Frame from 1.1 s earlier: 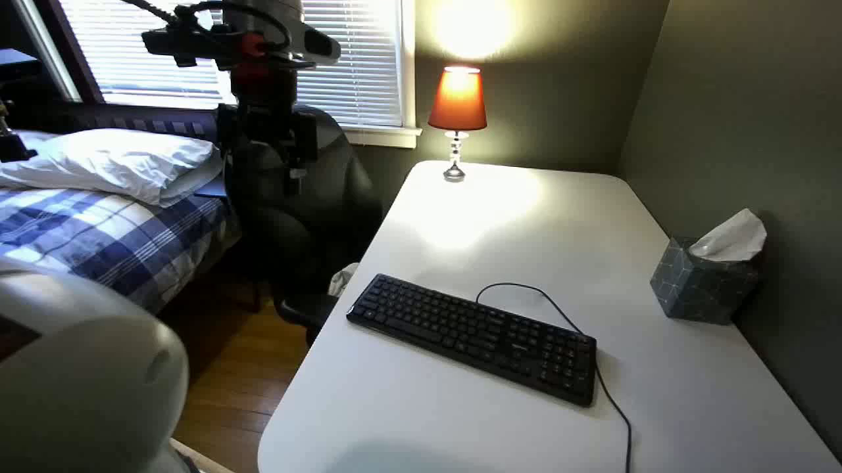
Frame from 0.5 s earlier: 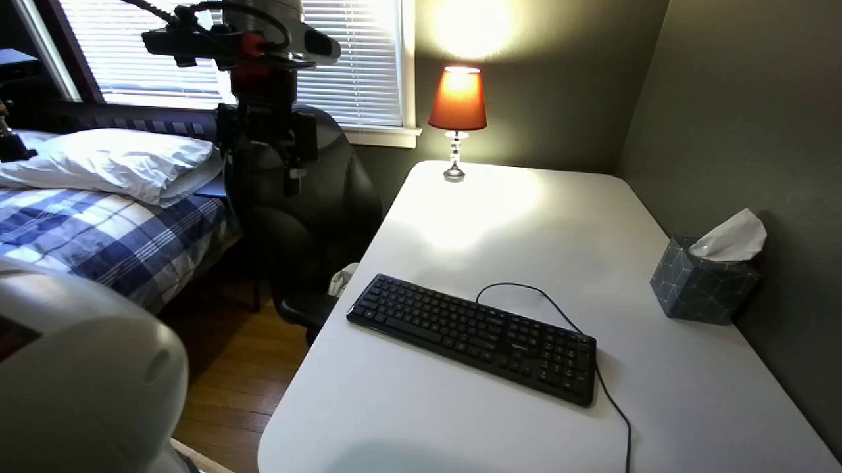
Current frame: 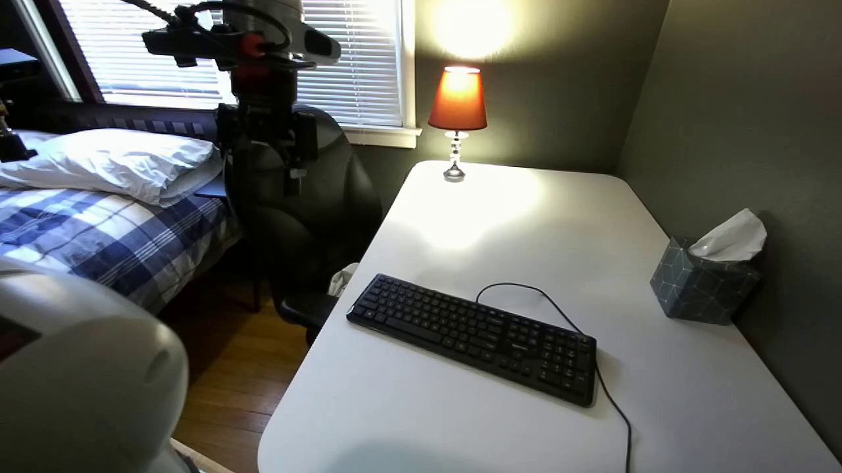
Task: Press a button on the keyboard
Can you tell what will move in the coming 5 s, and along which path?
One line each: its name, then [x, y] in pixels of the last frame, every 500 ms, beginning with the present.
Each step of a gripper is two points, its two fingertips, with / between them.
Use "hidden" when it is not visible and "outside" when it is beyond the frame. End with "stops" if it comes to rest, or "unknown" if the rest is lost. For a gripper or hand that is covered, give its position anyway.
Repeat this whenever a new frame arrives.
gripper: [294, 196]/[246, 185] [324, 215]/[279, 206] [346, 246]/[302, 239] [364, 278]/[322, 266] [360, 300]/[336, 292] [350, 308]/[350, 308] [351, 311]/[350, 311] [354, 309]/[354, 308] [357, 311]/[357, 311] stops

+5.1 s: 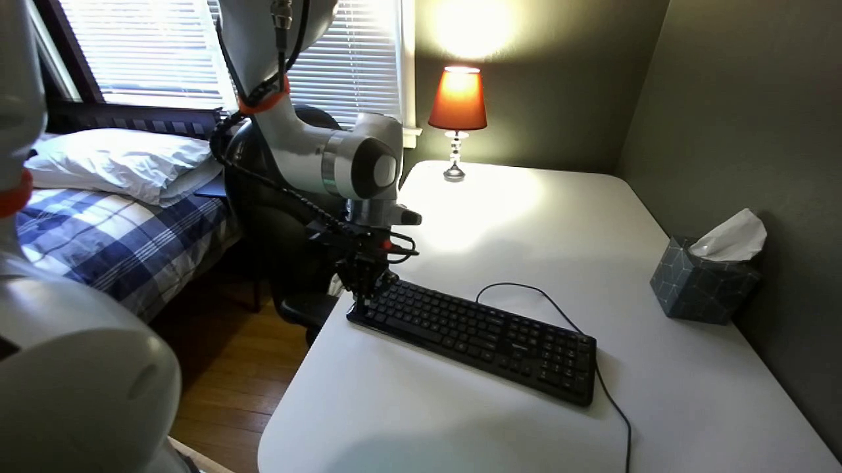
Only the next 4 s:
gripper: [363, 314]/[362, 314] [365, 313]/[364, 313] [367, 314]/[366, 314] [367, 314]/[367, 314] [367, 313]/[367, 313] [367, 307]/[366, 307] [377, 296]/[356, 289] [386, 279]/[349, 267] [386, 263]/[348, 251]

